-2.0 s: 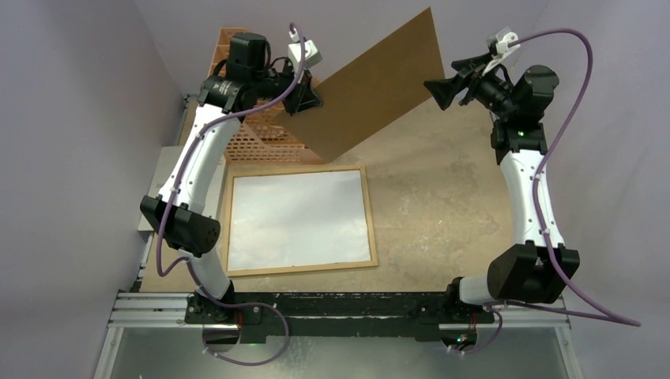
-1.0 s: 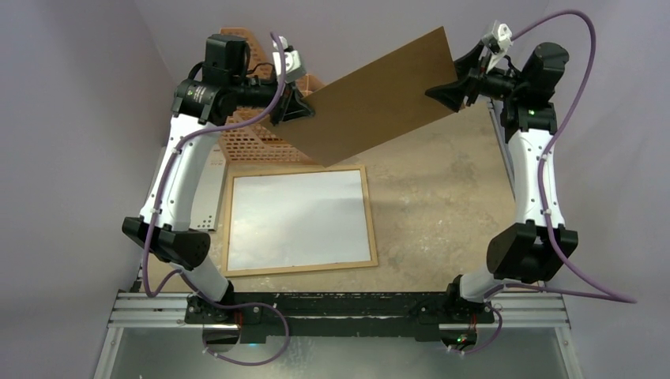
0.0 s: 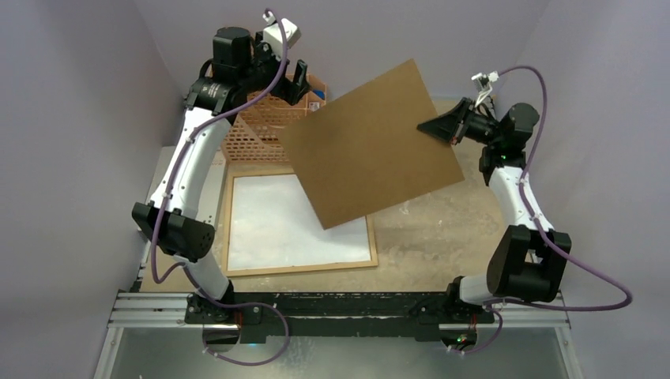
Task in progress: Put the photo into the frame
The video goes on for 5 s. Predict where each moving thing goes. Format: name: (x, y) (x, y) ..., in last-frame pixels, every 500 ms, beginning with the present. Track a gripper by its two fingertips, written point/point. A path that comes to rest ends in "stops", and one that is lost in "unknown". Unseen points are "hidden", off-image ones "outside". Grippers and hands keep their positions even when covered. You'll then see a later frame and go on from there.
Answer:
brown backing board: (370, 148) (362, 159) (324, 198) (315, 201) (310, 207) (305, 210) (301, 208) (300, 206) (304, 207) (309, 208) (310, 213)
robot's left gripper: (286, 68)/(311, 87) (272, 83)/(302, 90) (231, 169)/(261, 161) (216, 201)/(239, 184) (220, 212)/(238, 195) (222, 216)/(238, 200) (224, 214)/(237, 199) (225, 212)/(240, 196) (231, 208)/(242, 191) stops
robot's right gripper: (418, 124)/(418, 124) (415, 136)/(415, 136) (376, 172)/(376, 172) (363, 176)/(363, 176) (355, 188)/(355, 188) (353, 189)/(353, 189) (348, 187)/(348, 187) (346, 189)/(346, 189) (346, 193)/(348, 194) (342, 190)/(357, 196) (352, 200)/(372, 207)

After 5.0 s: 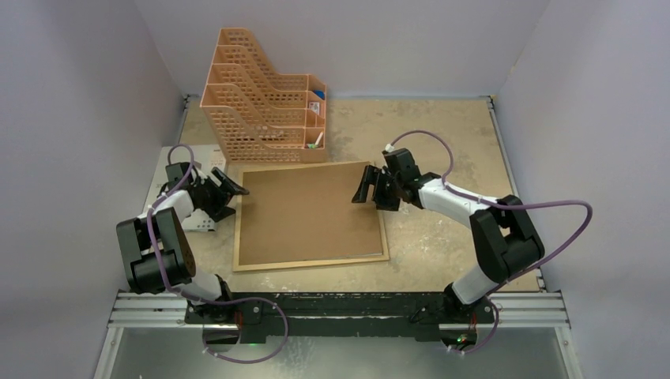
brown backing board: (310, 214) (310, 215) (323, 215) (344, 217) (345, 217) (347, 217) (348, 217) (348, 217) (348, 217) (348, 217) (357, 216)
wooden picture frame: (310, 216) (310, 216) (323, 215) (344, 217) (345, 217) (347, 217) (348, 217) (348, 217) (348, 217) (348, 217) (357, 216)
robot's left gripper: (235, 209)/(247, 192) (236, 211)/(248, 194) (243, 209)/(253, 195) (272, 203)/(284, 192) (262, 218)/(275, 208) (270, 232)/(277, 226) (271, 232)/(278, 226) (271, 232)/(280, 224) (270, 232)/(280, 223) (271, 230)/(280, 222) (277, 226)/(281, 223)
robot's right gripper: (353, 200)/(374, 206) (361, 192)/(383, 198) (356, 201)/(377, 204) (368, 204)/(388, 206) (342, 239)/(346, 236) (333, 259)/(333, 259) (332, 263)/(333, 261) (333, 263)/(334, 261) (333, 251)/(335, 249) (333, 218)/(335, 217) (342, 222)/(346, 222)

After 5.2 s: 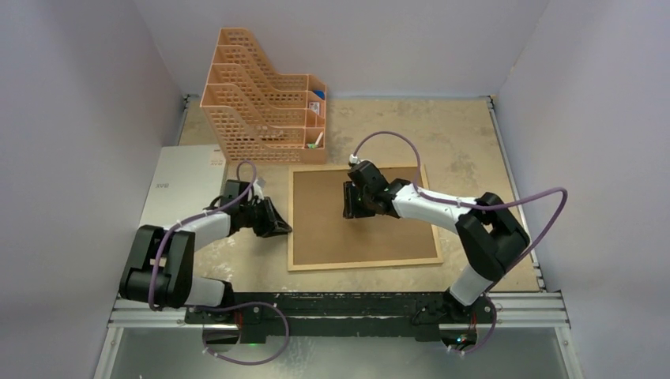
brown backing board: (361, 216) (376, 217) stops
wooden picture frame: (361, 216) (376, 217) stops
robot's left gripper: (288, 230)/(291, 228) (308, 240)/(309, 239) stops
robot's right gripper: (345, 214)/(354, 213) (323, 227)/(338, 224) (317, 244)/(334, 240) (321, 242)/(330, 239) (322, 242)/(322, 241) (322, 243)/(322, 243) (326, 244)/(326, 244) (333, 243)/(333, 243) (323, 240)/(323, 240) stops

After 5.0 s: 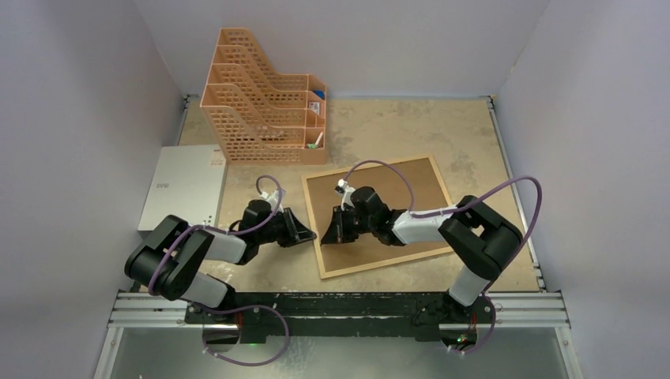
robot's left gripper: (311, 237)/(313, 236) (311, 237)/(313, 236) (311, 237)/(313, 236) (311, 238)/(313, 236) (311, 238)/(313, 236) (310, 237)/(312, 236) (310, 237)/(312, 236) (309, 236)/(313, 234) (297, 215)/(311, 209) (288, 178)/(306, 176) (302, 171)/(322, 177)
robot's right gripper: (322, 241)/(322, 241) (322, 243)/(322, 243) (319, 242)/(319, 242) (320, 243)/(320, 243) (320, 244)/(320, 244) (322, 244)/(322, 244) (325, 239)/(325, 239) (339, 228)/(339, 228) (351, 186)/(354, 187) (392, 190)/(413, 203) (400, 237)/(425, 253)

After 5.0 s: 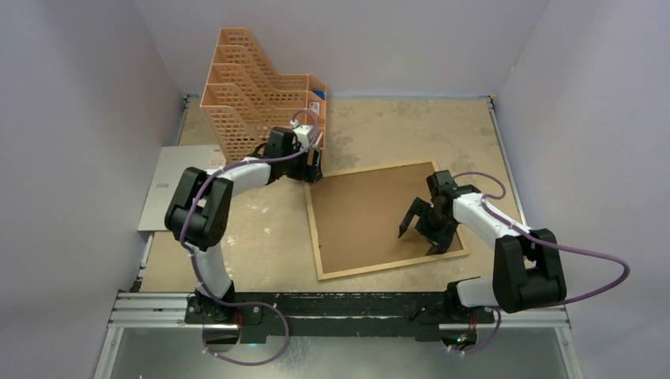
brown backing board: (381, 218) (382, 220) (381, 217) (380, 205) (384, 196) (388, 197) stops
wooden picture frame: (381, 218) (382, 220) (381, 217) (380, 205) (384, 196) (388, 197) stops
robot's left gripper: (301, 171)/(321, 177) (303, 165)/(323, 172) (309, 167)/(328, 175) (311, 173)/(326, 180) (319, 203)/(324, 205) (318, 214)/(327, 218) (320, 214)/(324, 215) stops
robot's right gripper: (400, 236)/(426, 252) (400, 226)/(424, 240) (399, 254)/(424, 269) (408, 216)/(432, 230) (422, 170)/(442, 184) (412, 154)/(429, 166) (337, 181)/(339, 182) (328, 198)/(328, 198) (330, 204)/(330, 204) stops

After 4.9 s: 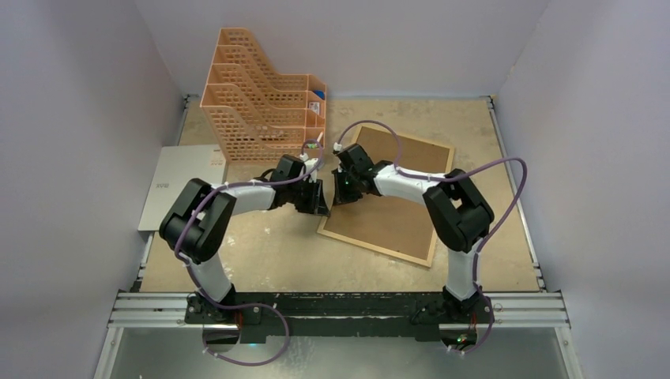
brown backing board: (390, 194) (394, 194) (401, 194) (406, 195) stops
wooden picture frame: (390, 194) (394, 194) (401, 194) (406, 195) stops
robot's left gripper: (325, 215)/(329, 215) (327, 215)/(331, 215) (345, 227)/(348, 227) (350, 231)/(352, 232) stops
robot's right gripper: (335, 204)/(335, 204) (339, 204)/(339, 204) (355, 206)/(360, 207) (363, 218)/(371, 220) (358, 219)/(369, 221) (359, 220)/(369, 221) (357, 221)/(368, 222) (355, 221)/(360, 221) (354, 220)/(357, 221) (361, 220)/(368, 221) (360, 220)/(369, 221)

